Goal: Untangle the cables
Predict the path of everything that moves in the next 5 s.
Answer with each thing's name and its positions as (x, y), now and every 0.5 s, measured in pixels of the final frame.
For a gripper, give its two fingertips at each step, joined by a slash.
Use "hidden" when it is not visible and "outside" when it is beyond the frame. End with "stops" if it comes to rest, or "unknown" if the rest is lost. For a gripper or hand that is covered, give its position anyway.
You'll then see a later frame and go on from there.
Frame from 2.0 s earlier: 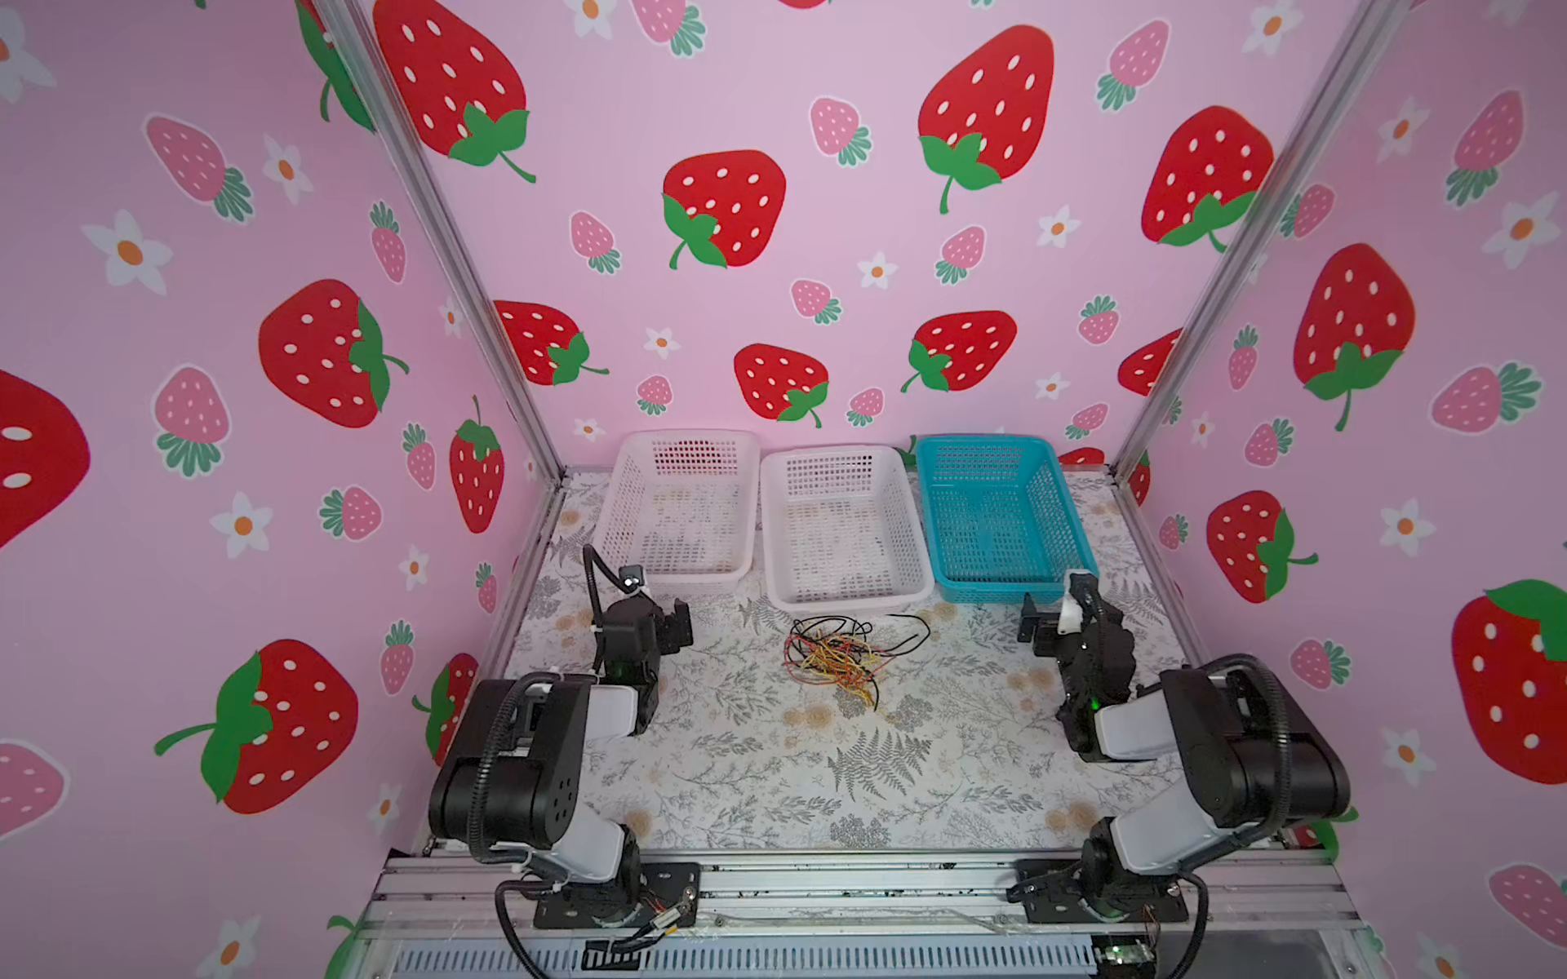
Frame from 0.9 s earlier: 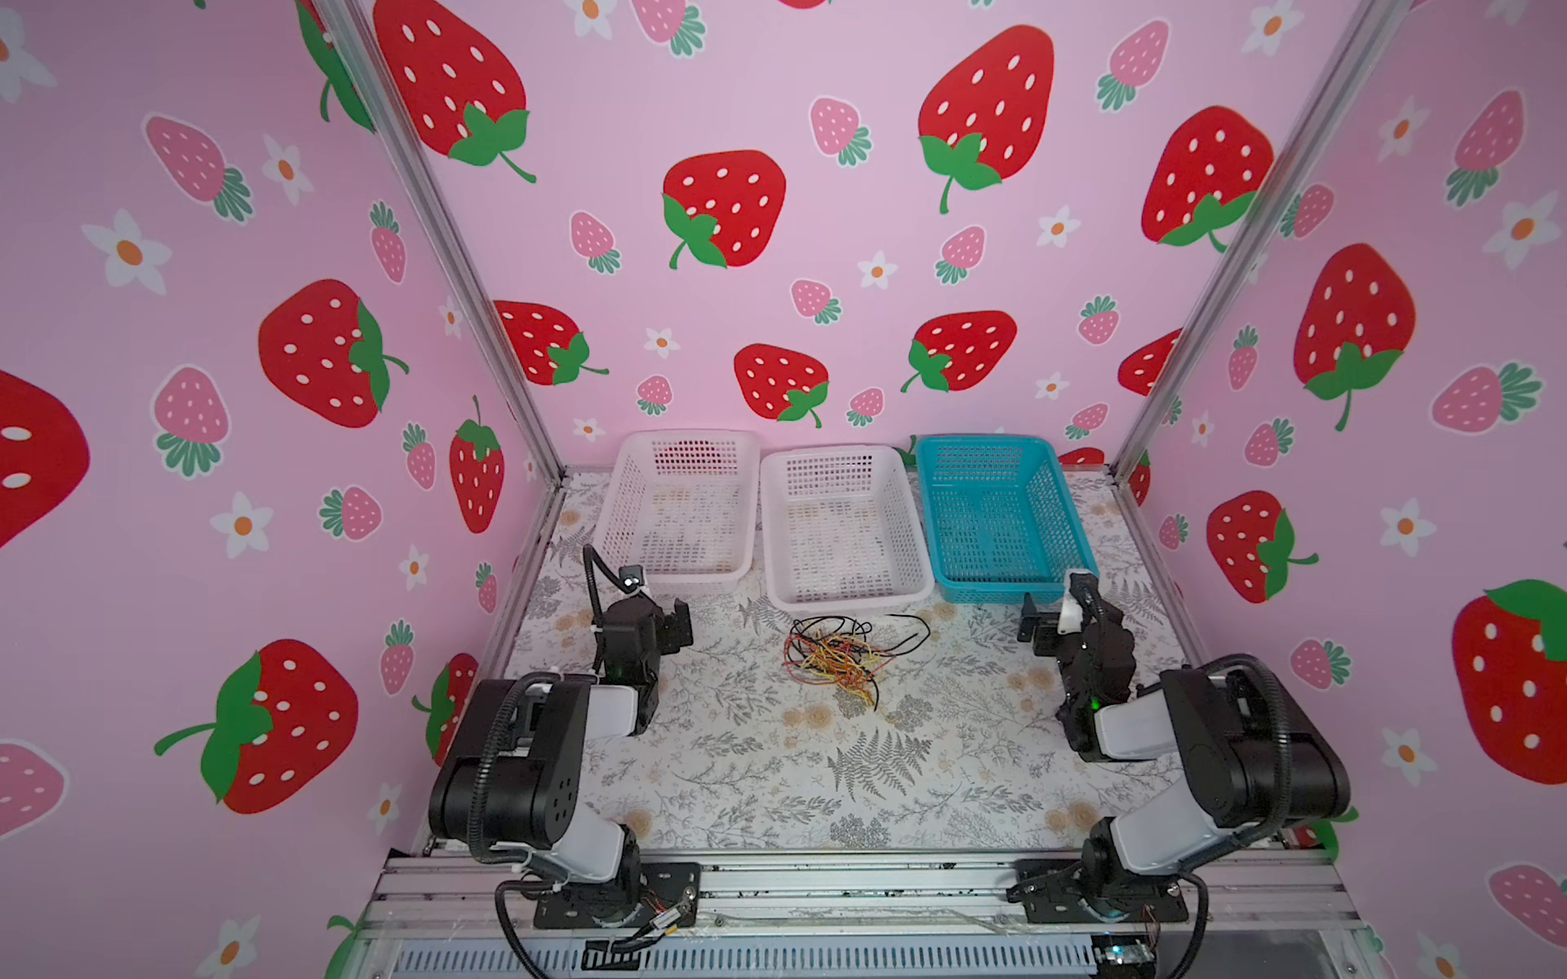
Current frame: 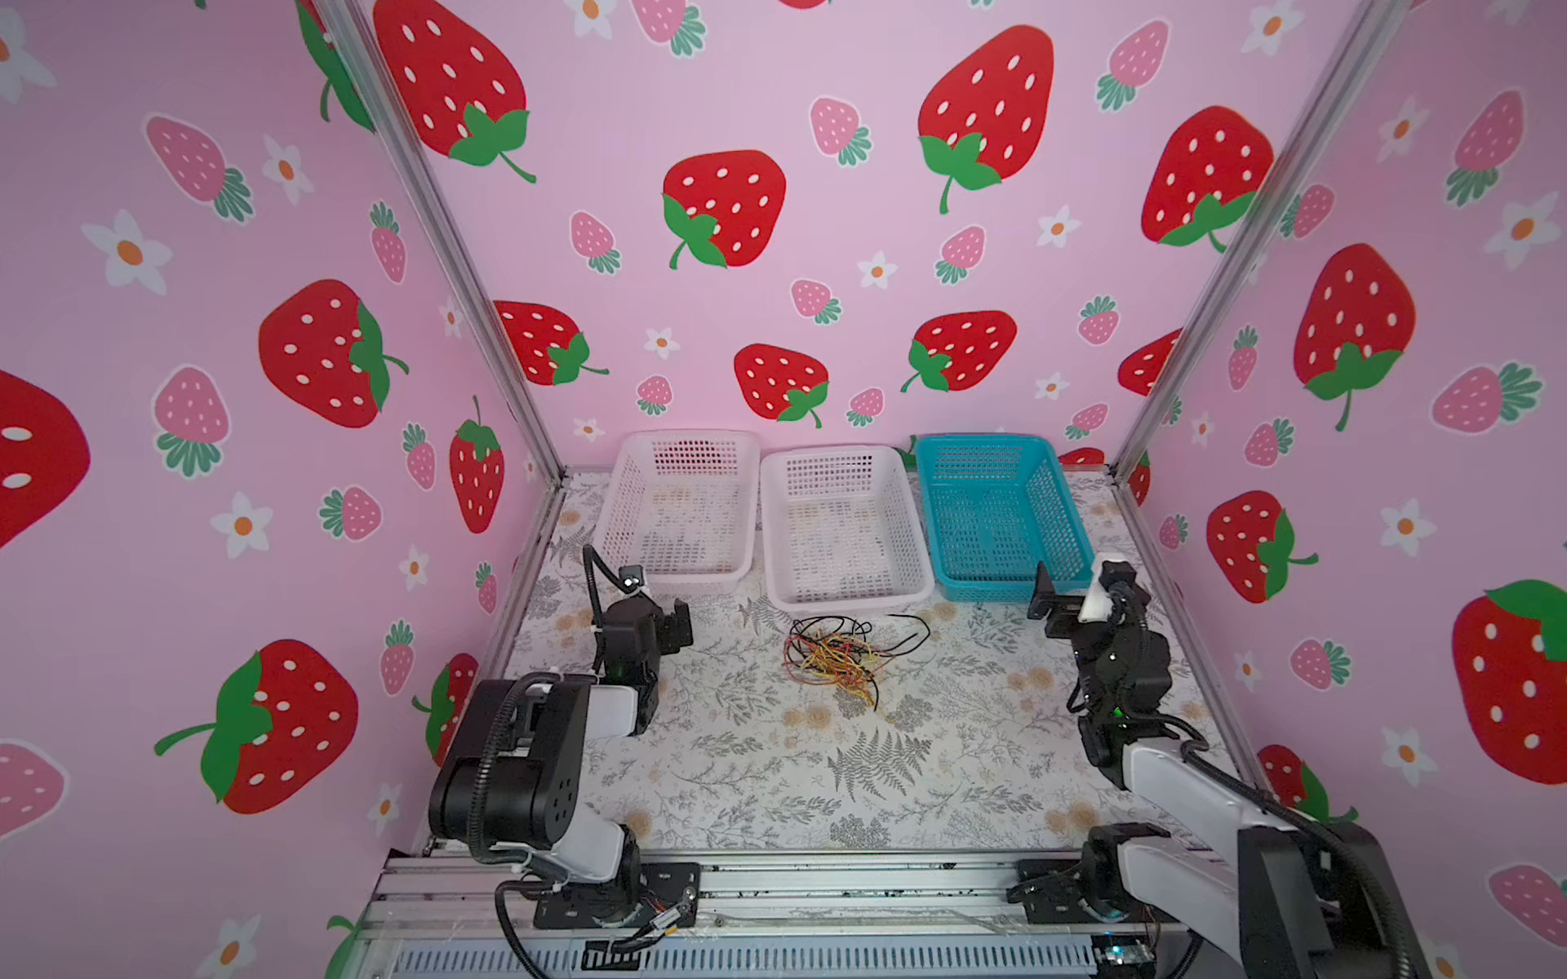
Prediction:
yellow cable: (842, 668) (842, 668) (842, 668) (842, 668) (840, 670) (828, 679) (815, 688) stops
black cable: (852, 644) (852, 644) (852, 644) (845, 644) (836, 648) (828, 657) (820, 666) (818, 663) (813, 668) stops
yellow cable: (837, 666) (837, 666) (837, 666) (837, 666) (835, 668) (824, 676) (813, 685) stops
robot's left gripper: (619, 610)/(675, 604) (618, 610)/(674, 604) (612, 590)/(671, 583) (612, 597)/(670, 576) (650, 645)/(697, 617) (691, 696)/(737, 669) (723, 714)/(763, 690) (744, 712)/(767, 694) (765, 712)/(786, 697) (786, 703)/(802, 696) (787, 696)/(789, 695)
robot's right gripper: (1042, 563)/(1107, 567) (989, 576)/(1029, 574) (890, 611)/(935, 592) (856, 632)/(882, 613) (829, 667)/(851, 645) (831, 655)/(835, 651) (825, 680)/(827, 678) (830, 680)/(831, 678) (826, 686)/(826, 684) stops

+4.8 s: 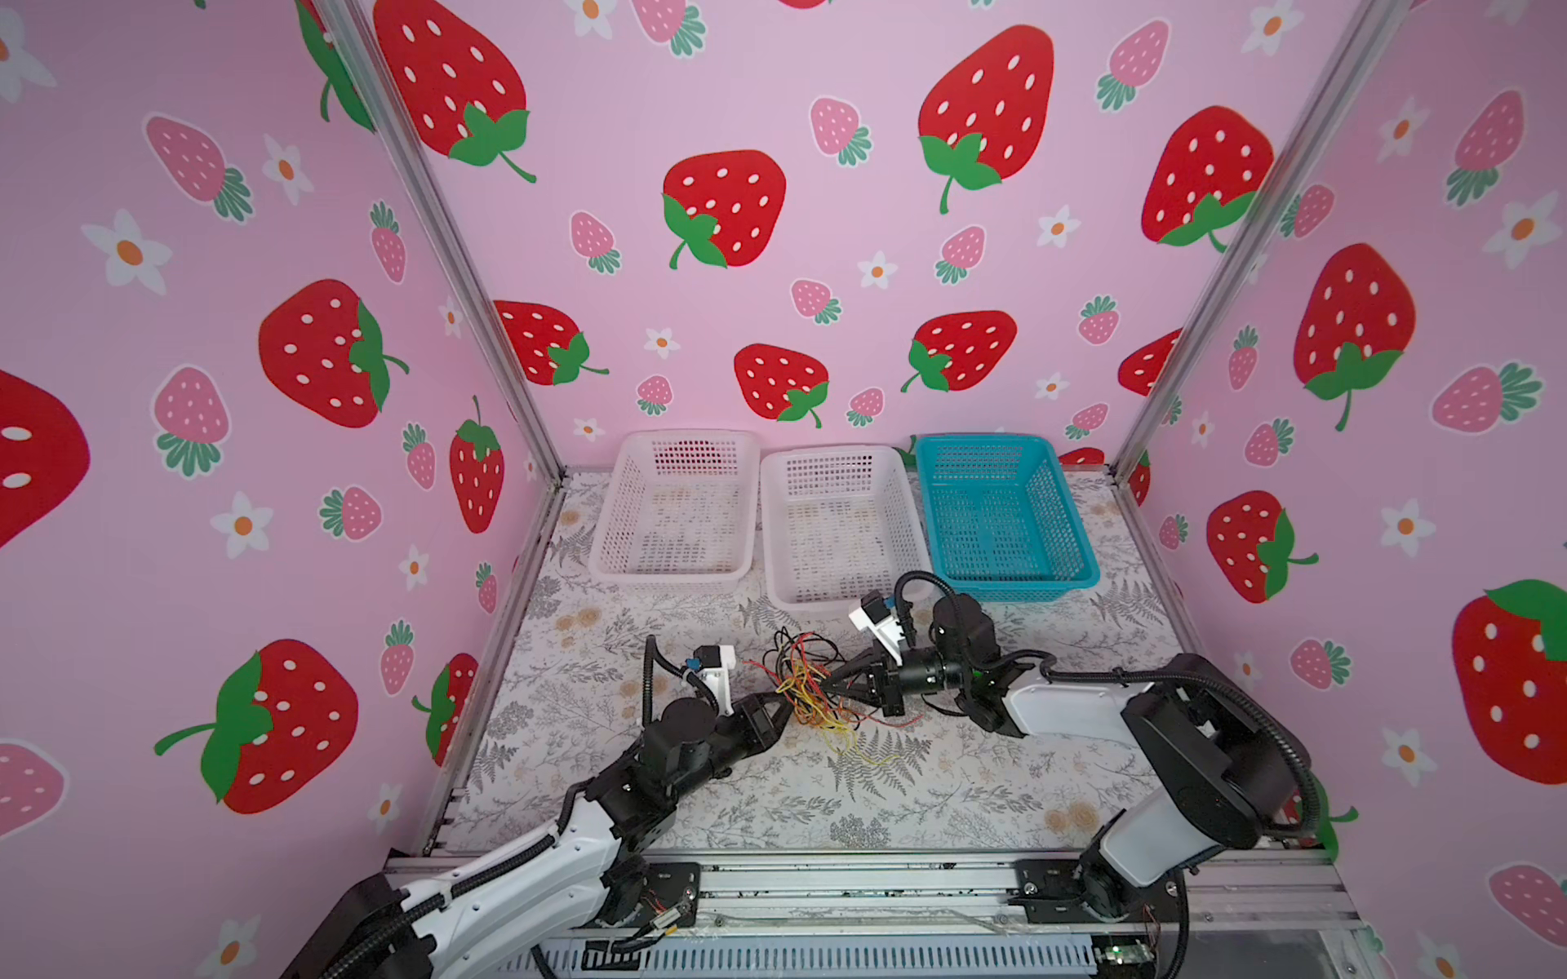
red cable: (818, 673) (815, 669) (816, 666) (828, 666) (838, 671) (839, 692) (835, 712) (826, 709) (832, 706) (870, 669) (916, 629)
red cable: (810, 676) (808, 671) (809, 668) (822, 669) (828, 675) (827, 691) (810, 707) stops
robot's left gripper: (790, 697)/(797, 694) (782, 696)/(783, 696) (783, 690)/(784, 690) (789, 692)/(790, 691) (790, 693)/(791, 693) (789, 704)/(790, 704) (773, 704)/(774, 704) (778, 704)/(779, 704) (776, 707)/(777, 707) (774, 711)/(775, 710) (762, 719)/(763, 719)
robot's right gripper: (822, 688)/(822, 687) (818, 686)/(819, 683) (846, 670)/(852, 654) (868, 654)/(881, 634) (884, 634)/(912, 618) (878, 670)/(905, 646) (882, 675)/(914, 652) (837, 719)/(855, 701) (861, 687)/(862, 686) (926, 626)/(927, 625) (1007, 576)/(1008, 576)

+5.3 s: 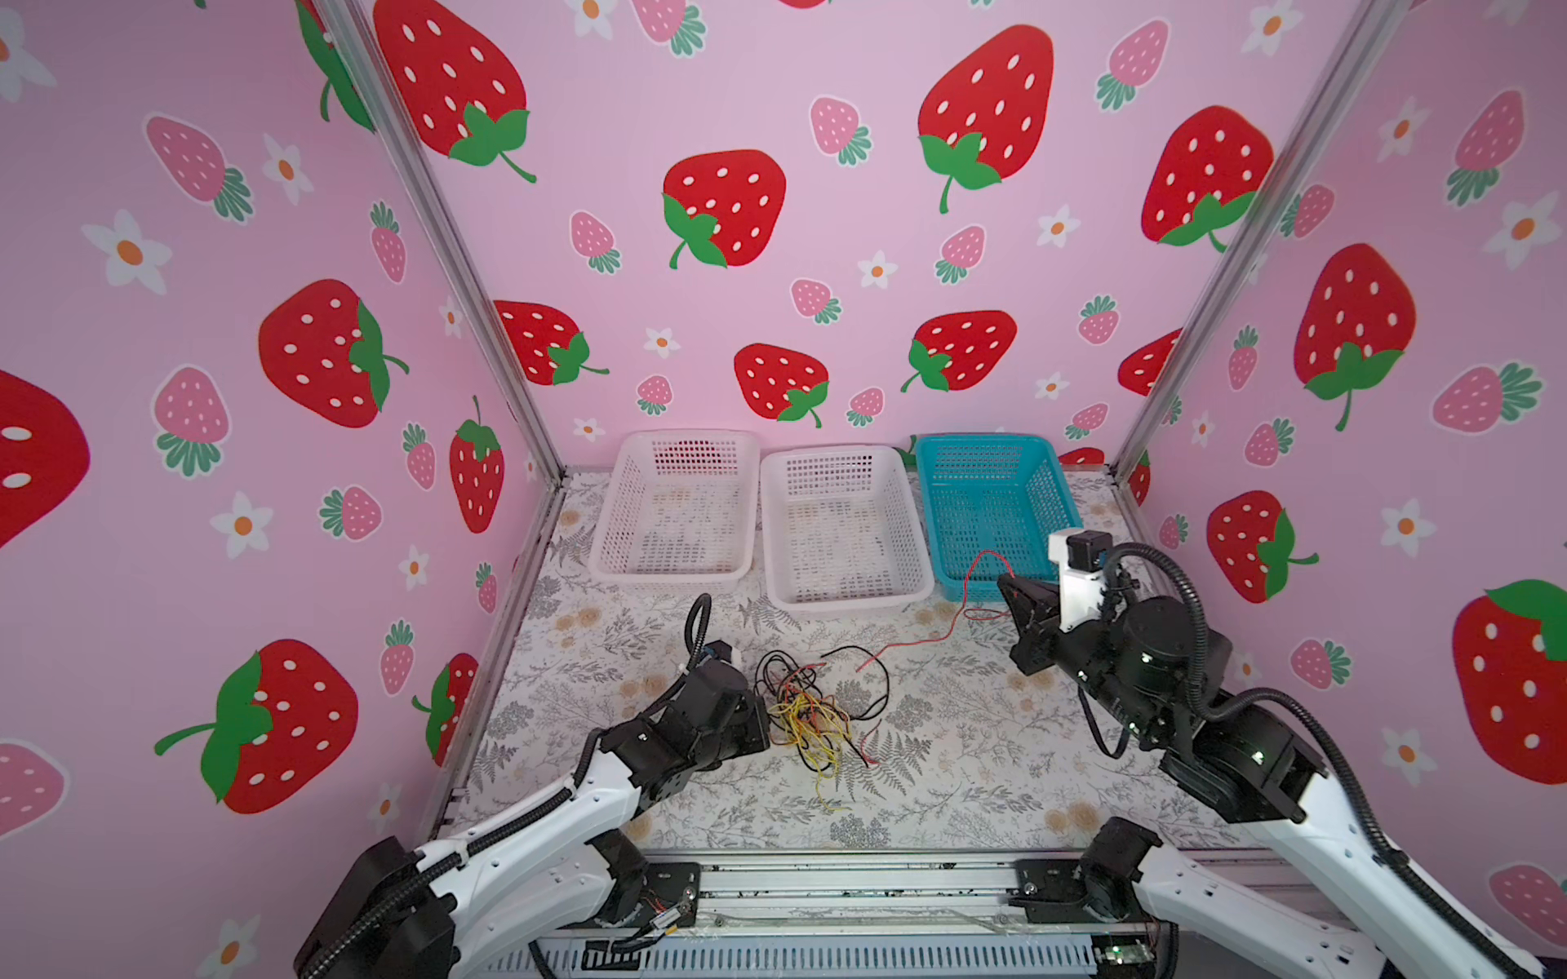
red cable: (930, 622) (933, 617) (965, 545) (989, 531) (988, 537) (983, 542) stops
yellow cable: (810, 724) (818, 717) (829, 696) (840, 693) (840, 693) (838, 695) (835, 702) (835, 702) (835, 702) (836, 689) (835, 676)
black cable: (815, 690) (828, 683) (839, 671) (852, 671) (852, 671) (851, 671) (850, 673) (850, 673) (850, 673) (846, 666) (843, 655)
red cable: (813, 707) (823, 702) (832, 684) (845, 688) (845, 688) (845, 688) (845, 688) (845, 688) (845, 688) (846, 679) (844, 666)
yellow cable: (808, 724) (815, 717) (826, 699) (837, 695) (837, 695) (836, 698) (832, 705) (832, 705) (832, 705) (834, 691) (832, 680)
robot's left gripper: (767, 718)/(768, 718) (784, 695)/(785, 695) (805, 669)/(806, 669) (821, 669)/(822, 670) (821, 669)/(822, 670) (820, 671)/(820, 671) (819, 673)/(820, 673) (817, 672)/(817, 673) (818, 673)/(818, 673) (822, 674)/(822, 674) (812, 666)/(812, 666)
robot's right gripper: (1002, 578)/(1003, 577) (998, 567)/(999, 567) (1030, 498)/(1030, 498) (1038, 505)/(1039, 505) (1018, 484)/(1053, 499) (1018, 494)/(1058, 510) (991, 534)/(1029, 545) (910, 630)/(936, 619) (865, 702)/(880, 690) (859, 676)/(867, 673) (879, 668)/(880, 668)

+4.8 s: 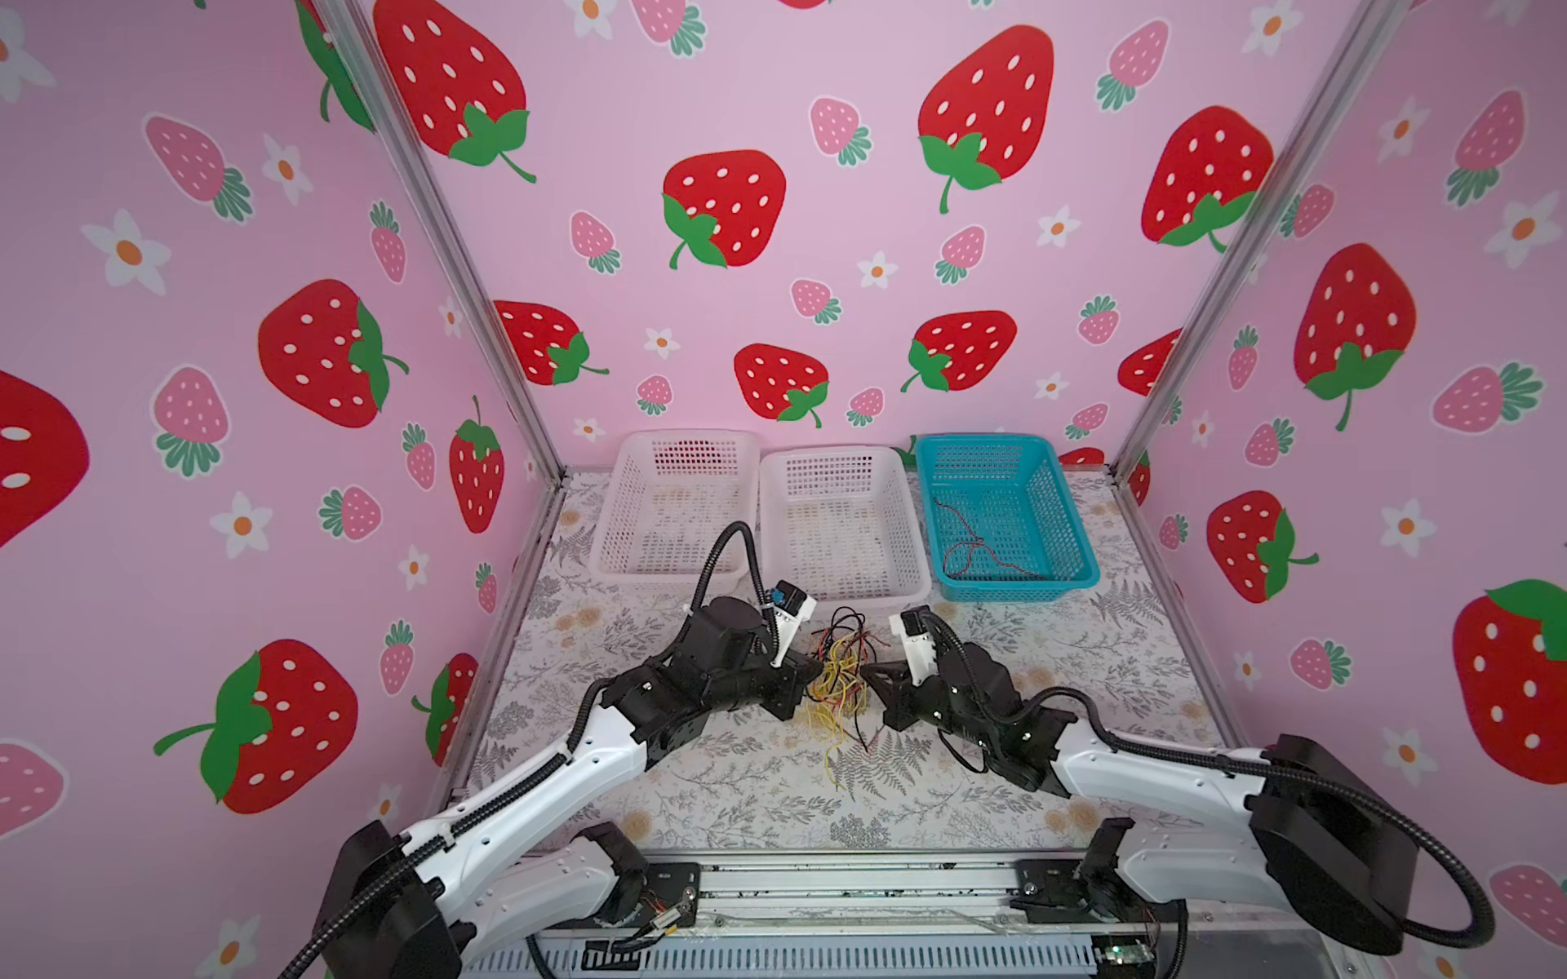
yellow cable: (837, 680) (832, 671) (832, 700) (813, 710) (803, 710) (802, 703) (808, 692) (813, 697) (817, 699) (824, 692) (826, 679)
black cable: (845, 661) (840, 646) (847, 668) (813, 678) (793, 678) (792, 677) (796, 672) (803, 682) (806, 687) (803, 680) (793, 673)
red cable: (845, 671) (842, 658) (867, 685) (845, 693) (808, 690) (801, 683) (804, 669) (809, 671) (812, 678) (811, 671) (803, 657)
yellow cable: (835, 683) (828, 676) (810, 717) (803, 722) (796, 720) (795, 711) (802, 694) (807, 695) (807, 697) (807, 685) (800, 668)
robot's left gripper: (822, 667)/(822, 667) (778, 652)/(778, 653) (750, 675)/(750, 675) (759, 683)/(760, 684) (766, 688)/(766, 689) (766, 688)/(766, 688) (768, 654)/(768, 654) (780, 663)/(780, 663) (788, 665)/(788, 664) (788, 662)/(788, 662) (783, 652)/(783, 652)
robot's right gripper: (864, 669)/(864, 669) (909, 665)/(909, 665) (982, 657)/(983, 657) (930, 673)/(946, 667) (827, 701)/(843, 683) (795, 700)/(808, 690) (812, 714)/(829, 697) (810, 697)/(832, 674) (806, 686)/(823, 671) (805, 684)/(815, 674) (813, 681)/(814, 680)

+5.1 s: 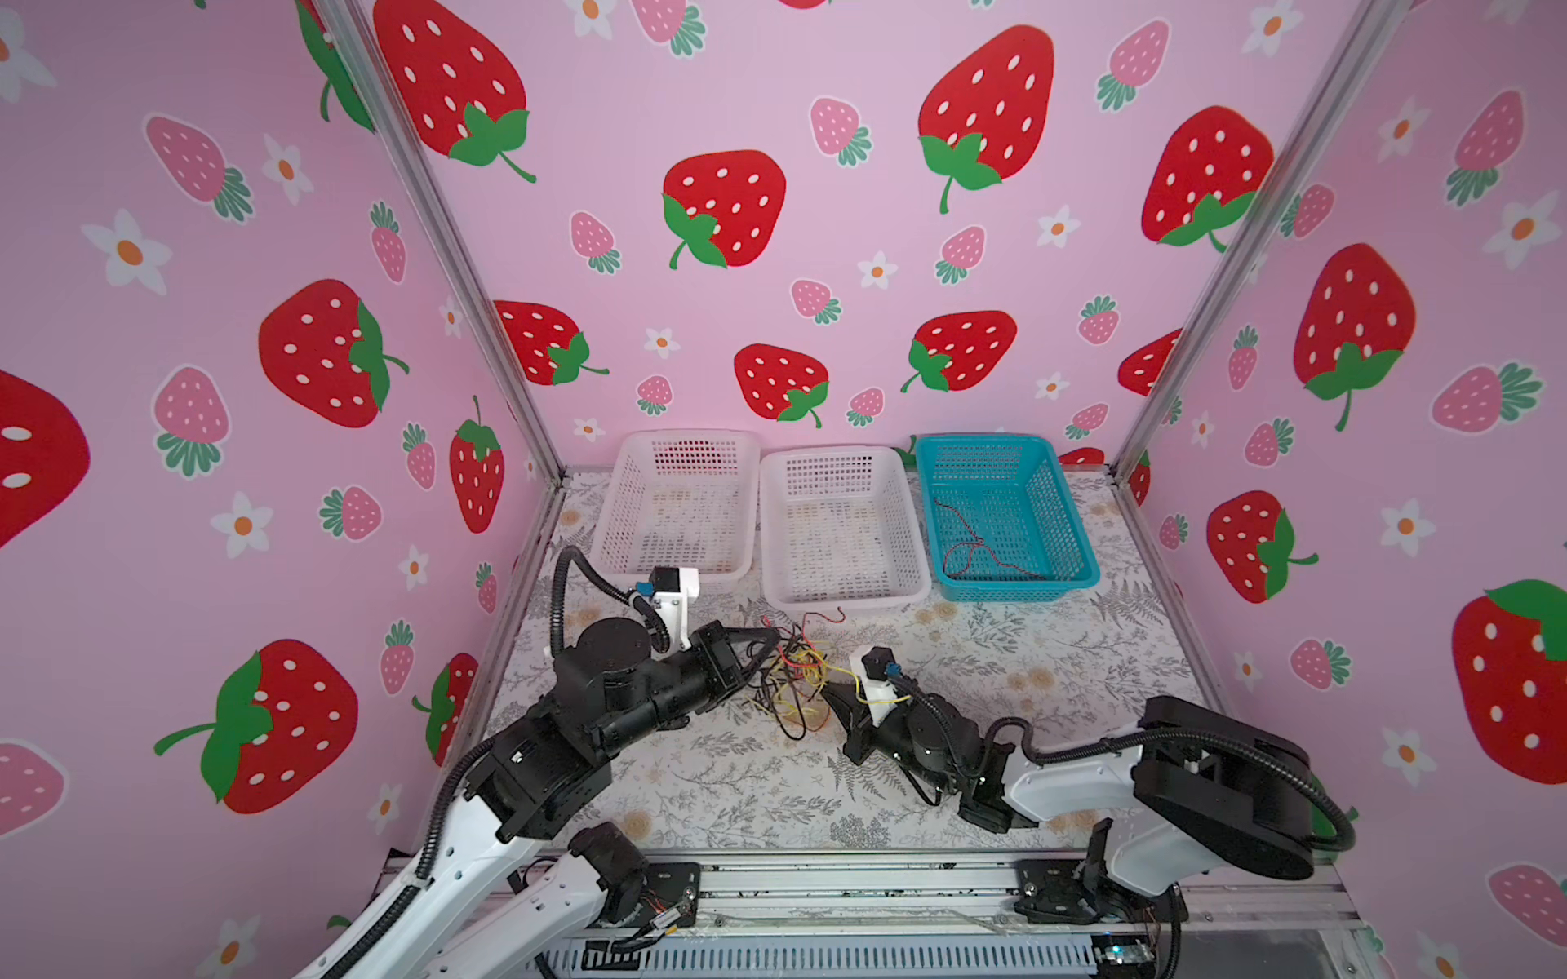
yellow cable: (823, 673) (856, 716) (906, 695) (907, 662) (889, 608) (853, 589) (818, 570) stops
black cable: (786, 673) (771, 637) (767, 650) (769, 670) (769, 690) (768, 689) (766, 688) (766, 686) (766, 681) (764, 660) (753, 659)
red cable: (798, 653) (771, 590) (772, 622) (788, 665) (781, 695) (776, 699) (771, 702) (773, 700) (776, 693) (776, 664) (776, 665)
yellow cable: (793, 663) (798, 610) (788, 627) (787, 675) (773, 700) (767, 699) (761, 698) (766, 697) (775, 695) (784, 677) (777, 671)
robot's left gripper: (777, 634)/(778, 633) (744, 555)/(744, 555) (760, 579)/(761, 579) (760, 635)/(760, 635) (761, 686)/(761, 686) (745, 694)/(746, 694) (746, 691)/(746, 691) (747, 692)/(747, 692) (763, 675)/(764, 675) (779, 651)/(780, 651) (784, 629)/(784, 628)
robot's right gripper: (823, 687)/(823, 687) (866, 715)/(867, 715) (904, 706)/(904, 706) (917, 673)/(917, 673) (899, 622)/(899, 622) (842, 532)/(843, 532) (827, 536)/(843, 532) (824, 655)/(838, 642) (809, 717)/(822, 693) (819, 728)/(832, 706) (790, 735)/(803, 709)

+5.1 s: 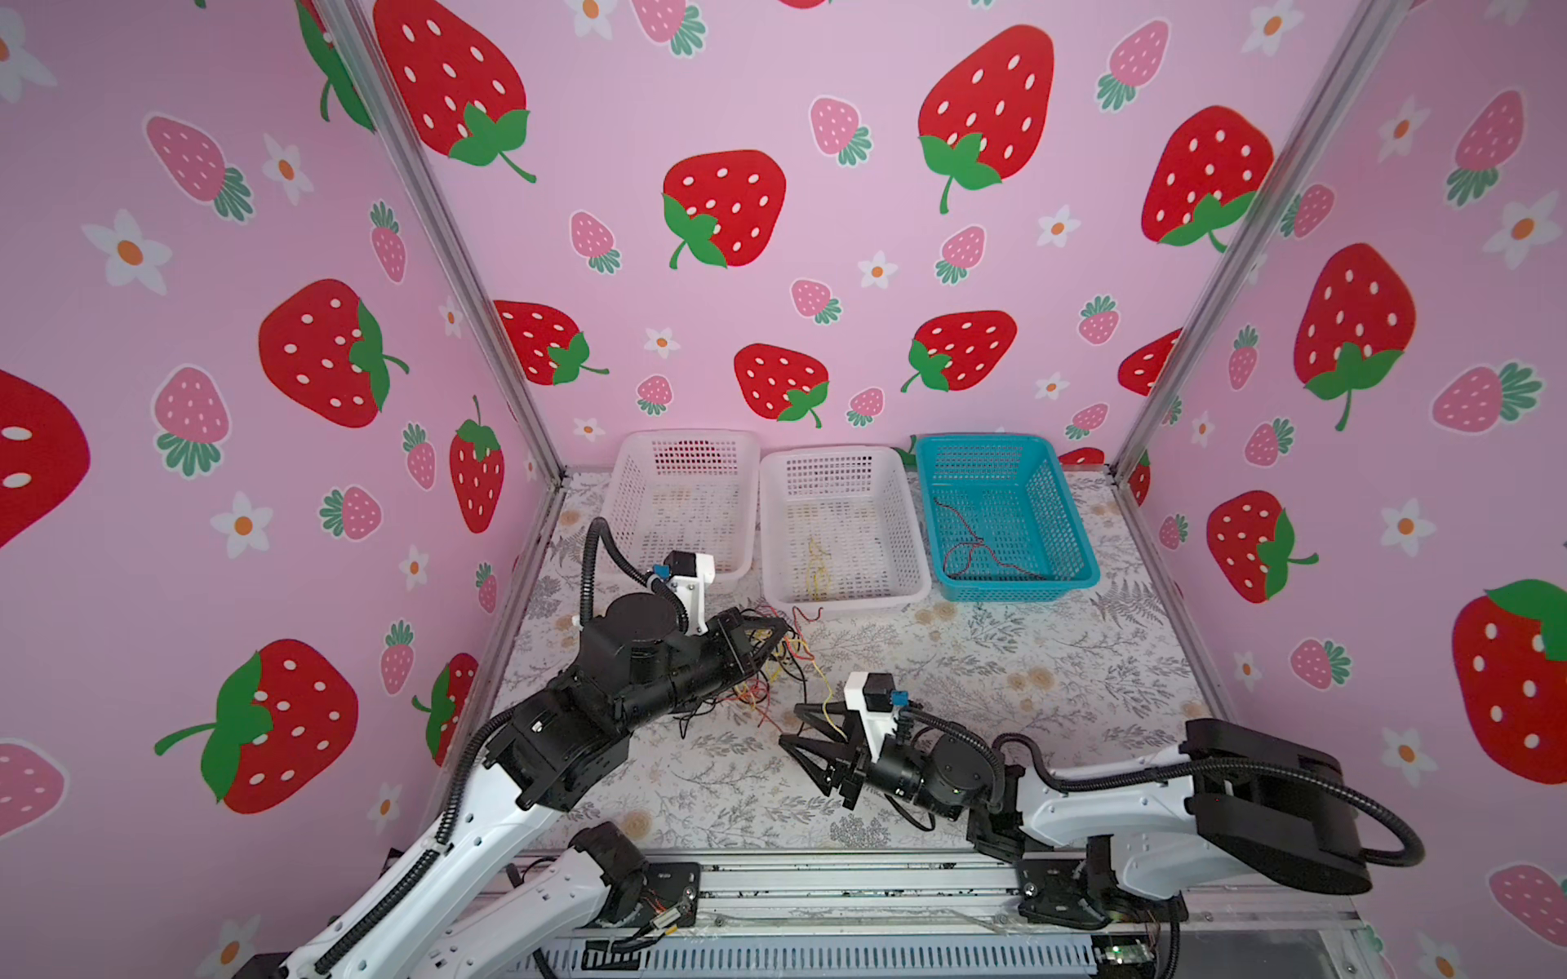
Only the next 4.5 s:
black cable: (752, 658) (776, 646) (788, 644) (773, 647) (766, 661) (778, 659) (781, 652) (783, 651) (796, 649) (803, 640)
red cable: (776, 666) (797, 645) (810, 641) (802, 639) (791, 649) (786, 626) (788, 618) (804, 611) (811, 601) (813, 596)
yellow cable: (776, 671) (788, 656) (798, 651) (796, 648) (796, 644) (805, 639) (799, 630) (817, 630) (826, 621) (831, 612)
robot's left gripper: (785, 625)/(785, 625) (807, 613)/(807, 613) (822, 618)/(823, 618) (821, 618)/(821, 618) (812, 614)/(812, 613) (784, 591)/(784, 591) (791, 577)/(791, 577) (792, 570)/(793, 570) (809, 566)/(809, 566) (809, 564)/(809, 563)
robot's right gripper: (782, 740)/(795, 713) (767, 709)/(788, 689) (799, 681)/(826, 668) (819, 663)/(847, 650) (812, 681)/(838, 660) (854, 691)/(878, 669) (811, 686)/(836, 664) (831, 691)/(859, 672) (787, 708)/(818, 682) (751, 669)/(784, 647)

